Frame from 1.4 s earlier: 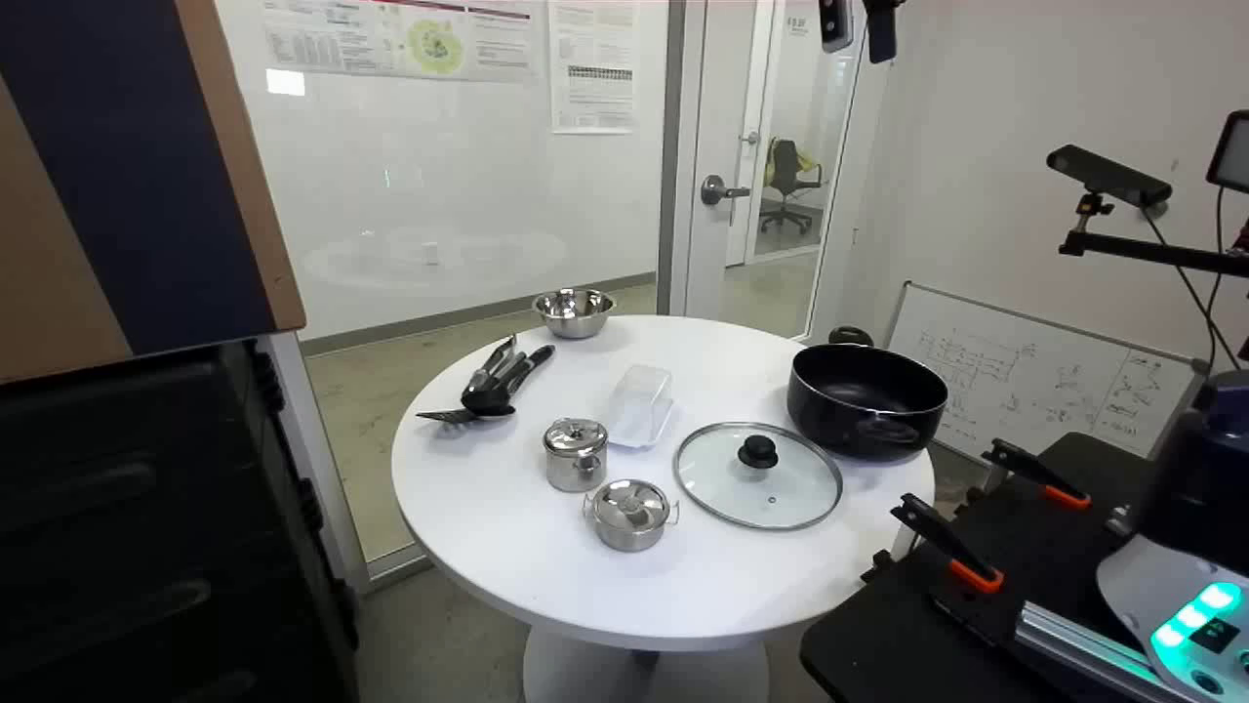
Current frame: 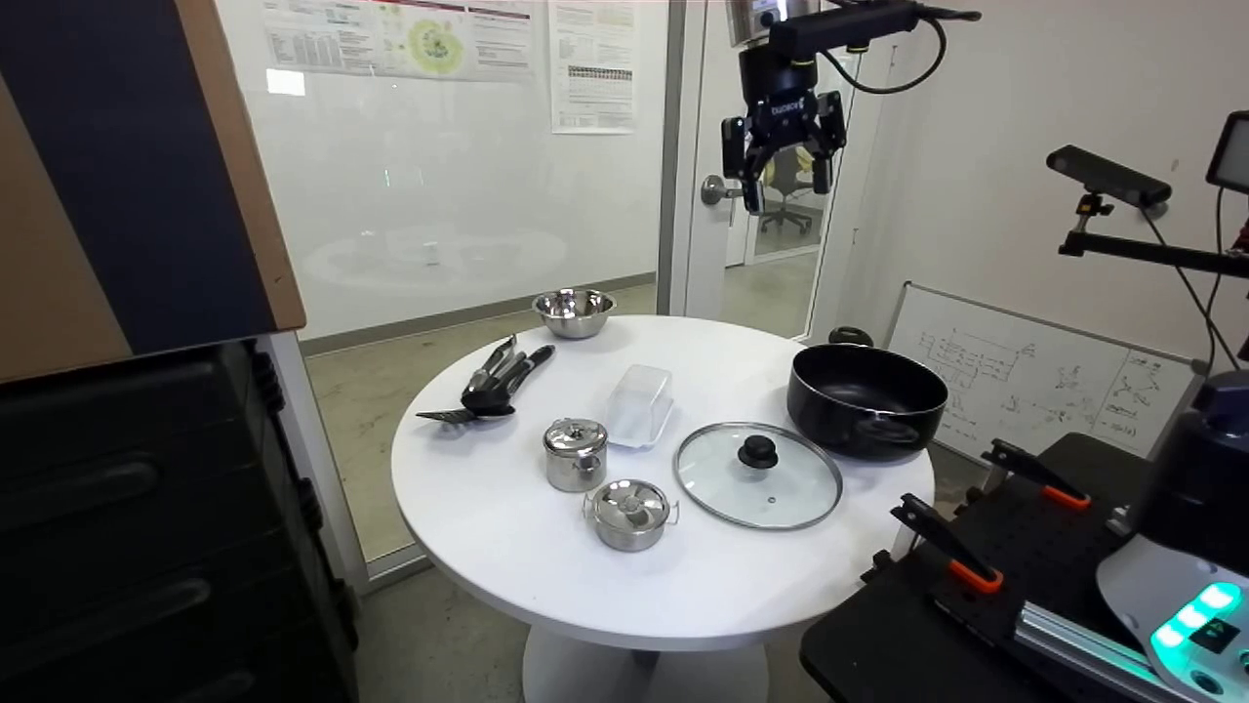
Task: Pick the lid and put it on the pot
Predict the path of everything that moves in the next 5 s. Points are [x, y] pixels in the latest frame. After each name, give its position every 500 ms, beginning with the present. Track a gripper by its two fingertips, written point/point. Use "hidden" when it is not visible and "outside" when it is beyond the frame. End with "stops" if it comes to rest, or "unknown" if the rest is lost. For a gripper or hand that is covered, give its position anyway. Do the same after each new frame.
gripper: [819, 193]/[759, 214] [798, 218]/[756, 243] [811, 293]/[788, 321] [819, 338]/[800, 366] [817, 340]/[798, 368] [795, 386]/[781, 417] [772, 412]/[759, 444] [760, 426]/[747, 458] [766, 426]/[753, 459] [764, 443]/[755, 467] [759, 440]/[752, 458]

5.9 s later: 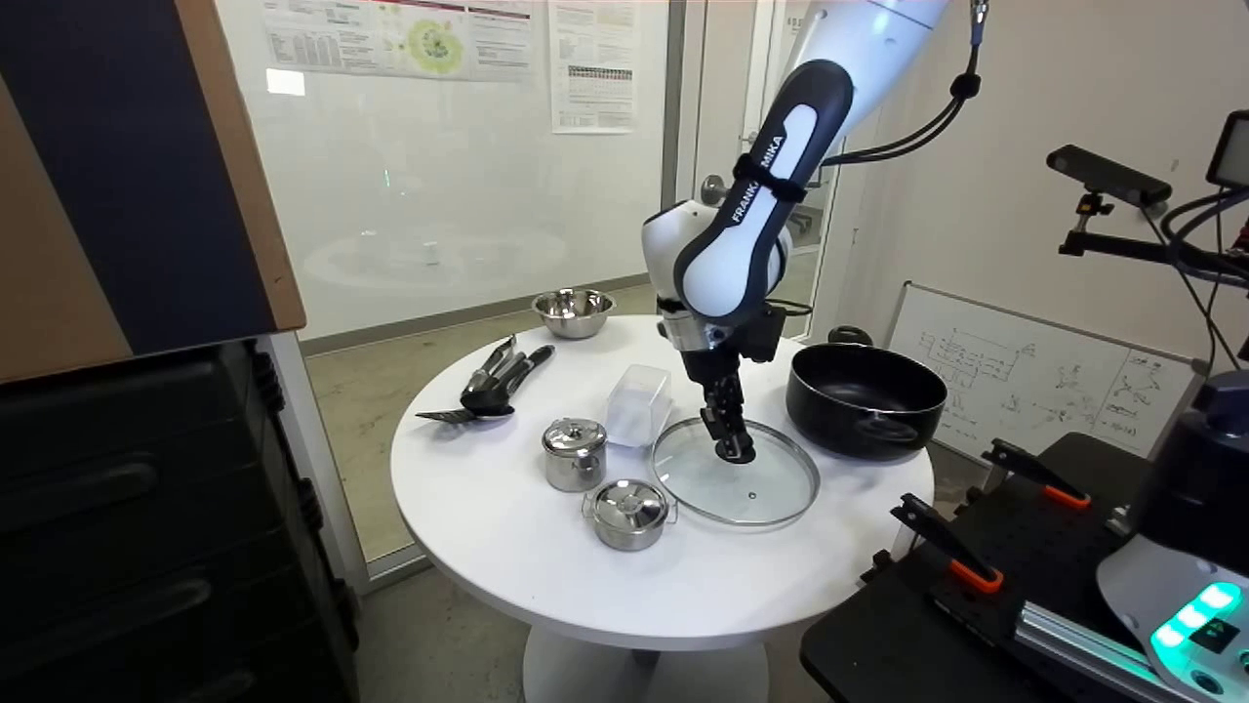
glass lid with black knob: [734, 471] [732, 449] [738, 414] [785, 382] [836, 363] [871, 370] [880, 379] [880, 380] [877, 368] stops
gripper: [740, 437]/[735, 455] [736, 419]/[732, 437] [745, 381]/[740, 398] [784, 345]/[776, 358] [850, 332]/[838, 342] [888, 344]/[874, 353] [893, 353]/[878, 362] [893, 355]/[878, 363] [887, 347]/[871, 354] [887, 334]/[869, 340] [885, 344]/[866, 351]

